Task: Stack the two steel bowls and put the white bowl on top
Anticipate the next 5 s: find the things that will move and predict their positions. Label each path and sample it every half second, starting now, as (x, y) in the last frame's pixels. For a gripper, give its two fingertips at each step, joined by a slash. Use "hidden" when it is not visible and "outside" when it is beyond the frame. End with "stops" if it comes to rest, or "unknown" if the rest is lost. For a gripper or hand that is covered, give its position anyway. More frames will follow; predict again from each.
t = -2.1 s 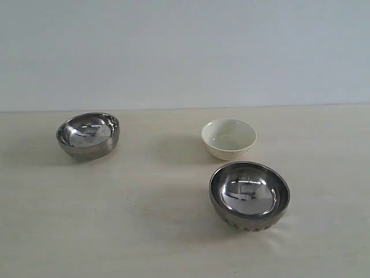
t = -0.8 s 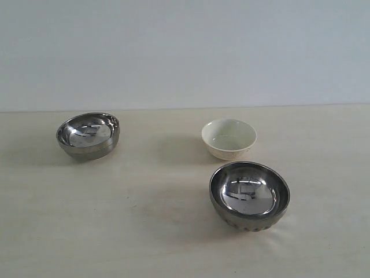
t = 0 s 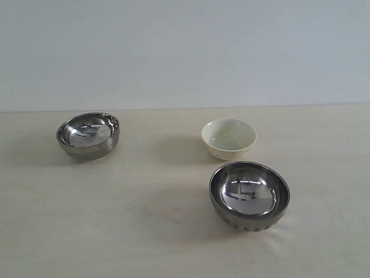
robot's left gripper: outside outside outside outside outside outside outside outside outside/(20, 80) (46, 132)/(72, 126) (59, 148)/(75, 144)

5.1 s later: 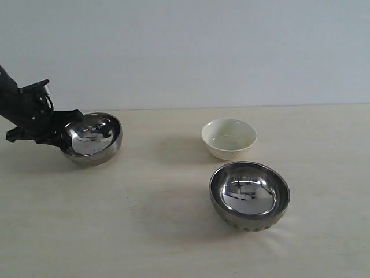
smooth steel bowl: (91, 140) (99, 164) (108, 189) (116, 214) (124, 211) (132, 208) (137, 208) stops
robot's left gripper: (66, 146)/(70, 145) (40, 131)/(42, 131) (64, 202)/(67, 202) (88, 210)/(91, 210) (110, 194)/(112, 194) (110, 202)/(112, 202) (98, 201)/(124, 200) (87, 139)/(115, 137) (75, 118)/(104, 116) (75, 122)/(104, 120) (75, 123)/(104, 121)
robot's right gripper: outside outside (365, 57)/(365, 57) (364, 59)/(365, 59) (363, 57)/(363, 57) (362, 56)/(362, 56) (335, 65)/(358, 67) (301, 144)/(330, 142) (281, 170)/(308, 167) (267, 196)/(291, 193) (269, 192)/(277, 191)

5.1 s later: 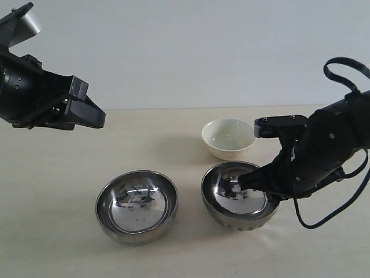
smooth steel bowl: (137, 208) (137, 208) (137, 208) (137, 208) (137, 209) (134, 212) (139, 213) (142, 217) stops
dimpled steel bowl: (241, 196) (245, 197) (190, 175) (155, 179) (140, 193) (141, 193) (141, 202) (140, 202) (135, 196) (140, 205) (141, 208)
robot's left gripper: (75, 126)/(104, 123) (75, 126)/(104, 124) (50, 120)/(81, 117) (39, 120)/(70, 117) (38, 120)/(69, 117) (37, 120)/(69, 118) (37, 120)/(69, 118) (38, 117)/(69, 115) (43, 125)/(74, 123) stops
robot's right gripper: (269, 197)/(277, 196) (276, 187)/(276, 187) (255, 142)/(255, 142) (188, 173)/(188, 173) (170, 184)/(171, 183) (178, 182)/(178, 182) (165, 180)/(186, 177) (176, 182)/(177, 182) (171, 178)/(172, 178) (163, 180)/(180, 177) (178, 183)/(178, 183)

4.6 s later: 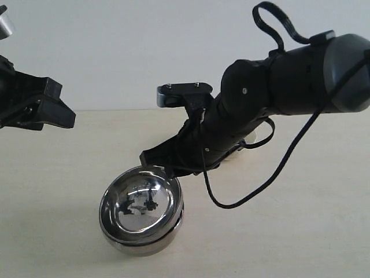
white bowl: (229, 139) (229, 139) (229, 139) (229, 139) (229, 139) (229, 139) (229, 139) (228, 139) (224, 127) (207, 126) (145, 179)
robot's left gripper: (43, 126)/(74, 123) (43, 125)/(74, 123) (43, 124)/(74, 122) (45, 126)/(75, 124) (45, 119)/(76, 116) (57, 128)/(86, 127) (60, 120)/(89, 119) (60, 118)/(88, 117) (66, 135)/(93, 134) (68, 149)/(96, 146) (72, 162)/(97, 158)
robot's right gripper: (165, 175)/(182, 171) (176, 185)/(176, 185) (175, 179)/(175, 179) (177, 165)/(177, 165) (233, 121)/(258, 121) (233, 116)/(255, 117) (245, 127)/(265, 128) (239, 142)/(259, 143) (249, 135)/(249, 135) (228, 121)/(228, 121) (168, 169)/(168, 169)

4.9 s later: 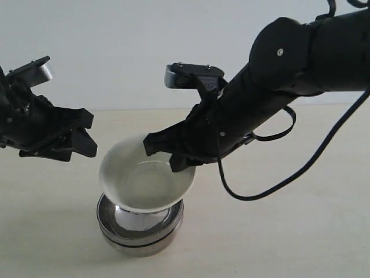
smooth steel bowl: (142, 217) (142, 217) (136, 221) stops
dimpled steel bowl: (140, 211) (140, 211) (135, 214) stops
white bowl: (147, 174) (136, 196) (131, 206) (131, 212) stops
robot's left gripper: (70, 158)/(96, 154) (72, 170)/(97, 166) (73, 161)/(98, 157) (73, 161)/(98, 158) (69, 156)/(86, 154) (32, 133)/(35, 132) outside outside outside outside outside
robot's right gripper: (175, 166)/(175, 166) (162, 185)/(162, 185) (145, 189)/(156, 187) (146, 191)/(167, 184) (174, 161)/(174, 161) (215, 157)/(215, 157) (289, 137)/(289, 137) (326, 142)/(326, 142) stops

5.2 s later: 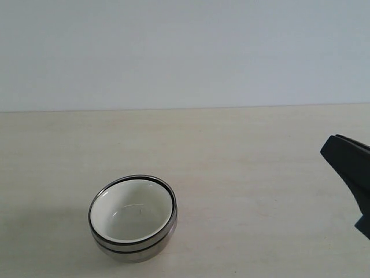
robot's right gripper: (325, 144)/(325, 144) (325, 144)/(325, 144) (333, 139)/(333, 139) outside outside outside outside outside outside stops

